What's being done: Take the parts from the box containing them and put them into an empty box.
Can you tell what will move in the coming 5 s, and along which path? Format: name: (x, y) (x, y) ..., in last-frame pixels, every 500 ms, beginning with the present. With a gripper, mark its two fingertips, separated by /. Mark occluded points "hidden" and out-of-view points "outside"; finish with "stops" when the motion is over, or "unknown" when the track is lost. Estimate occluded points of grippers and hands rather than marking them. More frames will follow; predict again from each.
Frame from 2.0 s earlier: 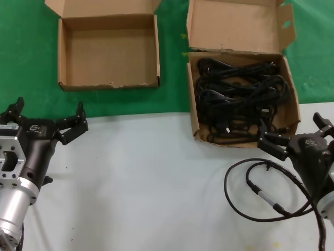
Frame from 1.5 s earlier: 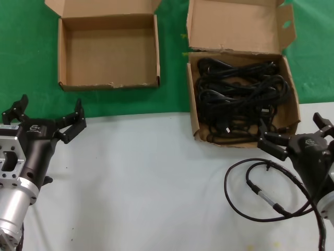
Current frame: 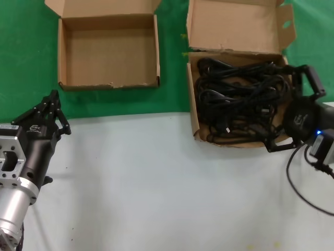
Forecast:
bundled black power cord: (245, 100) (245, 100) (245, 100) (245, 100) (245, 100) (243, 95) (224, 72) (152, 42) (112, 37) (114, 52) (114, 52)
robot's right gripper: (252, 127)/(274, 70) (261, 127)/(252, 76) (258, 121)/(238, 79) (257, 117)/(238, 82) (252, 112)/(241, 92) (246, 103)/(242, 96) (235, 69)/(232, 62) (155, 44)/(152, 35) (117, 41)/(115, 32) (122, 44)/(119, 30) (143, 26)/outside

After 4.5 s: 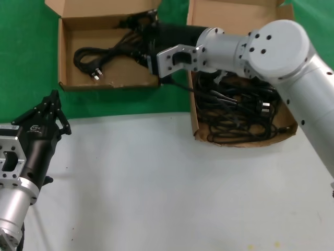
robot's left gripper: (53, 91)/(57, 91) (53, 91)/(57, 91) (53, 91)/(56, 91) (50, 92)/(56, 93) (43, 94)/(60, 95) (29, 98)/(68, 100) (20, 102)/(72, 104) (15, 105)/(73, 107) stops
robot's right gripper: (122, 44)/(119, 30) (143, 26)/outside (149, 29)/outside (160, 50)/outside (176, 64)/(212, 11) (199, 79)/(246, 41) (228, 98)/(280, 76) (256, 118)/(309, 108) stops

